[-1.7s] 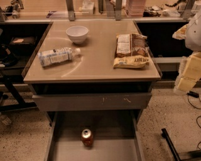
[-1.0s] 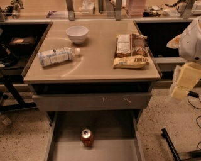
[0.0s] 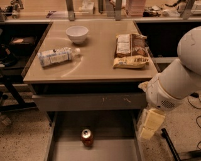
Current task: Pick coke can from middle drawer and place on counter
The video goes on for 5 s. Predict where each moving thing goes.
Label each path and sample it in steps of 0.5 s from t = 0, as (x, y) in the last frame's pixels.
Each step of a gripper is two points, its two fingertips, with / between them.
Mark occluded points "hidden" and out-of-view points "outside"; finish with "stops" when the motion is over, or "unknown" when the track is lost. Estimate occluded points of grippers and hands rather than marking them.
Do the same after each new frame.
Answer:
robot gripper: (142, 140)/(139, 86) (138, 145)/(136, 93) (126, 152)/(127, 105) (116, 158)/(119, 115) (115, 157)/(119, 115) (106, 159)/(111, 120) (101, 158)/(107, 122) (98, 156)/(105, 122) (93, 153)/(100, 120) (92, 155)/(99, 122) (89, 155)/(96, 122)

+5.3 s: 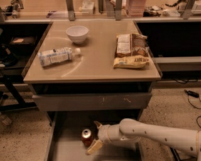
red coke can: (87, 137) (87, 137) (87, 137) (87, 137) (87, 135) (88, 130) (92, 124) (90, 117) (89, 111) (87, 103) (85, 96)
robot gripper: (87, 154)/(95, 122) (85, 152)/(93, 123) (84, 149)/(91, 125) (83, 142)/(89, 129) (83, 139)/(88, 128) (84, 136)/(89, 123) (88, 129)/(94, 116) (86, 124)/(92, 110) (84, 118)/(91, 103) (82, 111)/(89, 94) (81, 103)/(88, 86)

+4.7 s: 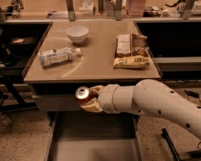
red coke can: (85, 99) (85, 94) (84, 80) (81, 62) (77, 52) (74, 55) (73, 56) stops
robot gripper: (81, 107)/(88, 90) (80, 102)/(88, 84) (79, 88)/(87, 70) (77, 71)/(85, 51) (73, 59)/(80, 41) (71, 60)/(77, 45) (70, 61)/(76, 47) (70, 62)/(76, 48) (71, 62)/(77, 48) (71, 63)/(77, 48) (71, 69)/(80, 44)

